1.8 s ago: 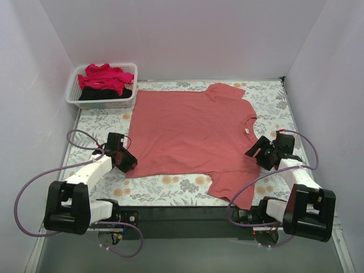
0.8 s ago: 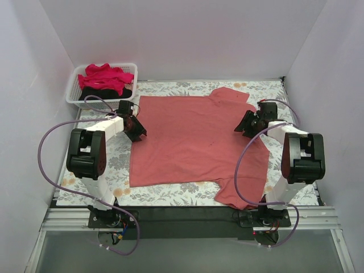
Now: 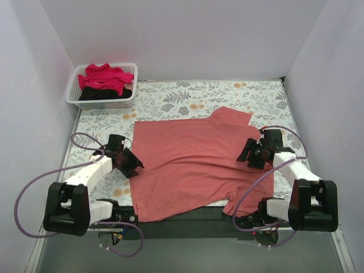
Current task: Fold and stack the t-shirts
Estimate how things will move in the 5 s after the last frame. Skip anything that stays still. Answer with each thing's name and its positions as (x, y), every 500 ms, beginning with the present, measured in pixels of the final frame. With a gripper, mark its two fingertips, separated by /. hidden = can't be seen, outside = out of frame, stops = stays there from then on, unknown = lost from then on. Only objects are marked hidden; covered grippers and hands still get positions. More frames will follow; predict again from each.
robot's left gripper: (141, 171)/(142, 164) (131, 133)/(137, 118) (131, 130)/(139, 118) (130, 128)/(139, 117) (130, 127)/(138, 116) (131, 128)/(137, 119) (135, 124)/(139, 119) (135, 124)/(140, 118) (136, 126)/(141, 120) (137, 123)/(140, 120) (138, 122)/(138, 122)
robot's right gripper: (238, 159)/(248, 164) (243, 111)/(250, 113) (248, 114)/(255, 115) (246, 114)/(253, 114) (246, 114)/(247, 114) (240, 108)/(240, 108) stops

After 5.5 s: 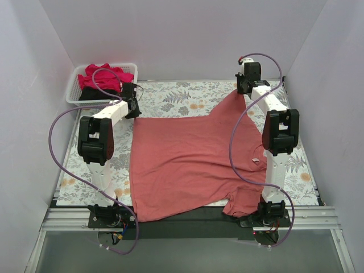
robot's left gripper: (137, 116)/(137, 116) (134, 110)/(134, 110) (133, 105)/(133, 105) (133, 109)/(133, 109) (131, 111)/(131, 111) (131, 122)/(131, 122) (132, 131)/(132, 131) (133, 132)/(133, 132) (130, 146)/(134, 139) (124, 144)/(132, 128) (126, 151)/(134, 136)
robot's right gripper: (241, 89)/(241, 89) (243, 83)/(243, 83) (245, 82)/(245, 82) (247, 82)/(247, 82) (252, 94)/(252, 94) (256, 105)/(256, 105) (258, 131)/(258, 131) (260, 137)/(260, 137) (253, 150)/(258, 151) (233, 129)/(246, 130) (222, 131)/(233, 130)

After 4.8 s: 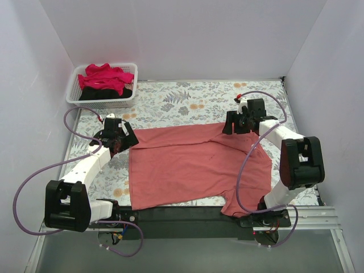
robot's left gripper: (126, 151)/(133, 136) (126, 150)/(134, 135) (127, 150)/(135, 135) (129, 148)/(137, 134) (137, 131)/(140, 125) (136, 132)/(137, 129) (135, 129)/(136, 126) (134, 128)/(140, 115) (181, 138)/(190, 127) (205, 151)/(212, 145) (212, 149)/(214, 147)
robot's right gripper: (223, 131)/(235, 130) (220, 136)/(230, 134) (212, 149)/(221, 146) (218, 149)/(227, 147) (252, 116)/(258, 119) (251, 117)/(253, 119) (256, 121)/(257, 121) (255, 114)/(262, 117) (243, 140)/(252, 143) (244, 146)/(252, 149) (246, 148)/(253, 151)

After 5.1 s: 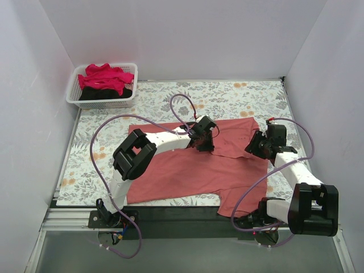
salmon red t-shirt: (197, 162) (197, 162) (197, 162) (197, 162) (197, 162) (197, 162) (199, 156) (203, 146) (206, 140) stops
robot's left gripper: (213, 149)/(214, 147) (213, 150)/(213, 150) (212, 149)/(212, 149) (210, 148)/(210, 148) (206, 152)/(212, 147) (154, 124)/(158, 118) (146, 129)/(149, 124) (155, 110)/(158, 104) (158, 107)/(164, 96) (149, 109)/(156, 94) (134, 166)/(140, 151)
robot's right gripper: (246, 148)/(253, 151) (247, 153)/(252, 155) (245, 154)/(249, 156) (248, 156)/(248, 156) (249, 154)/(253, 157) (246, 127)/(250, 130) (243, 121)/(247, 123) (254, 106)/(258, 109) (258, 100)/(264, 105) (263, 96)/(276, 102) (245, 117)/(260, 121)

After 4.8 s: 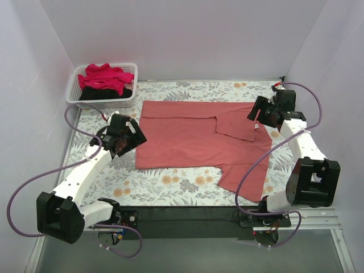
salmon red t-shirt: (206, 140) (206, 140) (206, 140) (206, 140) (206, 140) (206, 140) (206, 140) (206, 135) (205, 129) (205, 126) (205, 126)
robot's left gripper: (135, 150)/(142, 134) (136, 168)/(141, 156) (138, 167)/(140, 163) (139, 166)/(139, 166) (139, 165)/(139, 165) (139, 164)/(139, 164) (139, 164)/(139, 164) (137, 151)/(137, 151) (136, 137)/(136, 137) (138, 128)/(138, 128) (140, 128)/(141, 126)
robot's right gripper: (248, 116)/(262, 120) (245, 121)/(260, 125) (242, 124)/(257, 127) (248, 137)/(262, 142) (268, 153)/(277, 160) (264, 160)/(270, 166) (265, 164)/(266, 165) (267, 150)/(267, 150) (266, 136)/(266, 136) (265, 131)/(265, 131) (264, 132)/(265, 133)

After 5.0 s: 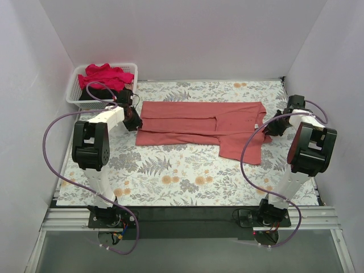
robot's left gripper: (140, 128)/(141, 125) (133, 135)/(138, 120) (138, 152)/(140, 138) (142, 145)/(143, 133) (142, 142)/(142, 139) (137, 143)/(137, 143) (134, 151)/(135, 144) (124, 145)/(128, 131) stops
robot's right gripper: (264, 131)/(266, 133) (270, 128)/(279, 137) (264, 137)/(270, 147) (267, 137)/(272, 145) (267, 139)/(269, 143) (272, 146)/(272, 146) (271, 144)/(275, 151) (256, 149)/(266, 156) (255, 159)/(267, 166) (258, 166)/(258, 166) (252, 126)/(252, 126)

